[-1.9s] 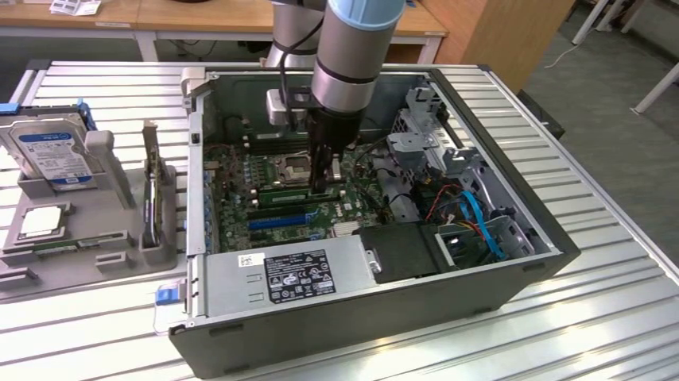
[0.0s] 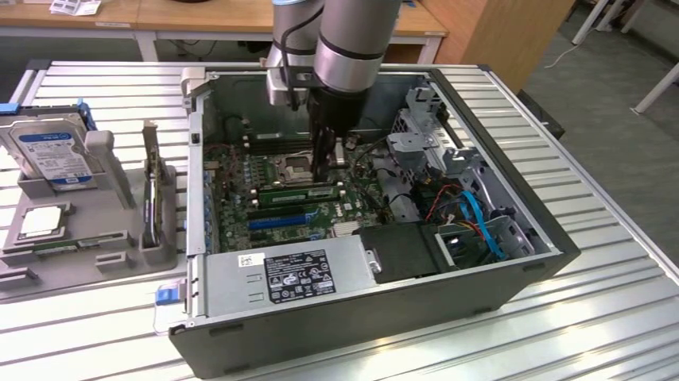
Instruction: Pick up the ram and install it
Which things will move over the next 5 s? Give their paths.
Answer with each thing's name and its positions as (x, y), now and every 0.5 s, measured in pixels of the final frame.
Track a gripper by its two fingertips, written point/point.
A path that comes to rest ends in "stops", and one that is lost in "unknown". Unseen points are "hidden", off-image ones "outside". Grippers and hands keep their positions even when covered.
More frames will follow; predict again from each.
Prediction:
black robot gripper: (320, 182)/(319, 174) (321, 178)/(320, 169) (321, 174)/(320, 165) (322, 169)/(321, 160) (323, 164)/(322, 156) (324, 160)/(323, 151) (325, 154)/(324, 146) (326, 149)/(325, 142) (327, 147)/(326, 139) (327, 143)/(326, 135) (328, 139)/(327, 131)

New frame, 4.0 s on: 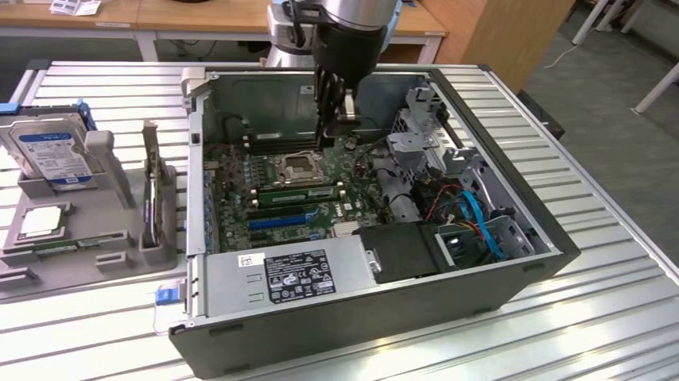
black robot gripper: (327, 147)/(326, 139) (327, 143)/(326, 135) (328, 139)/(327, 131) stops

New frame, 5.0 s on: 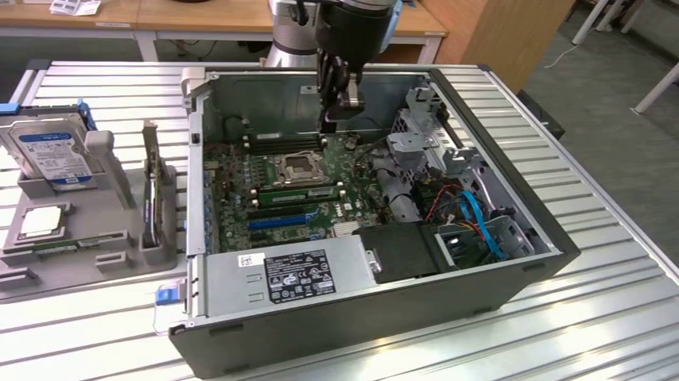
black robot gripper: (329, 133)/(329, 130) (333, 133)/(333, 130) (338, 133)/(338, 130) (344, 132)/(344, 129) (347, 132)/(347, 129) (348, 133)/(348, 130) (348, 135)/(348, 132) (348, 138)/(348, 135) (347, 141)/(347, 138) (346, 144)/(346, 141) (345, 147)/(345, 143)

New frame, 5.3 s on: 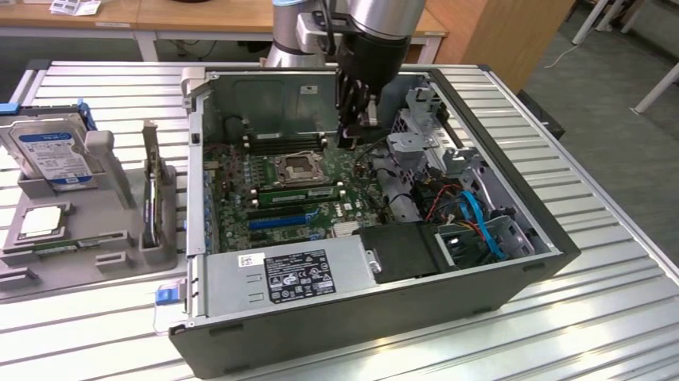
black robot gripper: (345, 148)/(345, 145) (344, 151)/(344, 148) (344, 153)/(344, 150) (343, 156)/(343, 153) (343, 158)/(343, 155) (342, 161)/(342, 157) (342, 163)/(342, 160) (341, 165)/(341, 162) (341, 168)/(341, 165) stops

